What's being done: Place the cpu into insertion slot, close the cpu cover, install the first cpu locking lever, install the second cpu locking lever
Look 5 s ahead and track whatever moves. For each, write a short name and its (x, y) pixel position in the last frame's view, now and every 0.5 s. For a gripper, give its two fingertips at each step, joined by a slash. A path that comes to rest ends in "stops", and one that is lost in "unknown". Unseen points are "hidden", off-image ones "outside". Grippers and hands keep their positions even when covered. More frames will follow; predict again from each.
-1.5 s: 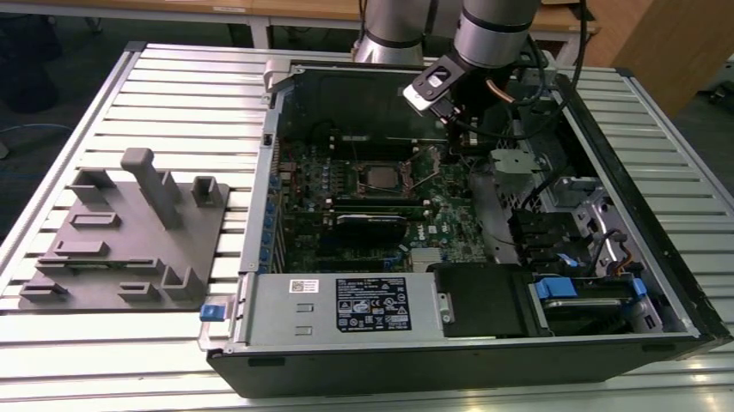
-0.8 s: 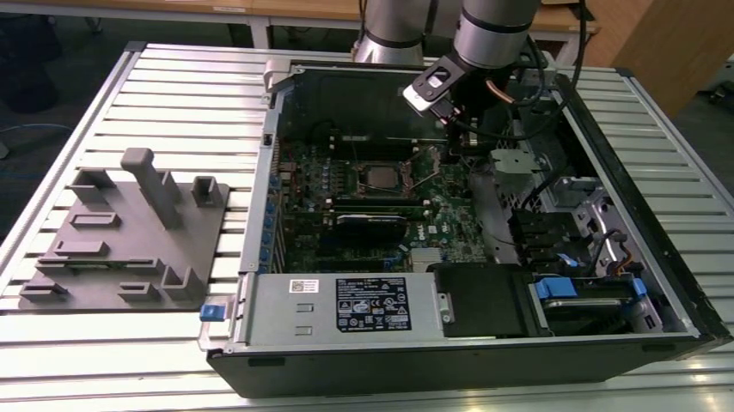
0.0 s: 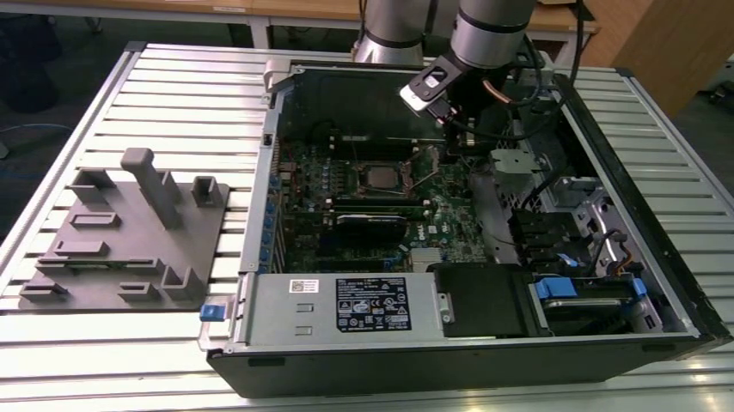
metal cpu socket cover: (425, 167) (415, 169) (404, 171) (393, 173) (383, 176) stops
gripper: (447, 164)/(447, 163) (439, 163)/(439, 163) (430, 163)/(430, 163) (420, 163)/(420, 163) (416, 163)/(416, 162) (415, 163)/(415, 163) (410, 163)/(410, 163) (410, 163)/(410, 163) (404, 163)/(404, 163) (398, 165)/(398, 165) (393, 167)/(393, 167)

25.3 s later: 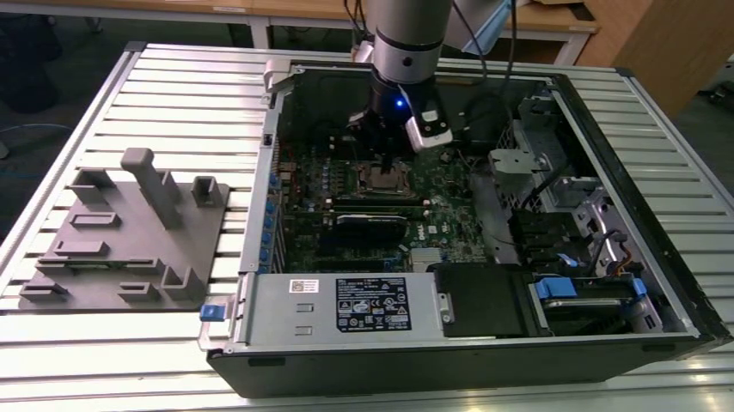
gripper: (386, 171)/(385, 171) (385, 172)/(385, 172) (385, 172)/(384, 172) (381, 173)/(381, 173) (376, 174)/(376, 174) (375, 174)/(374, 174) (371, 175)/(371, 175) (367, 177)/(367, 177) stops

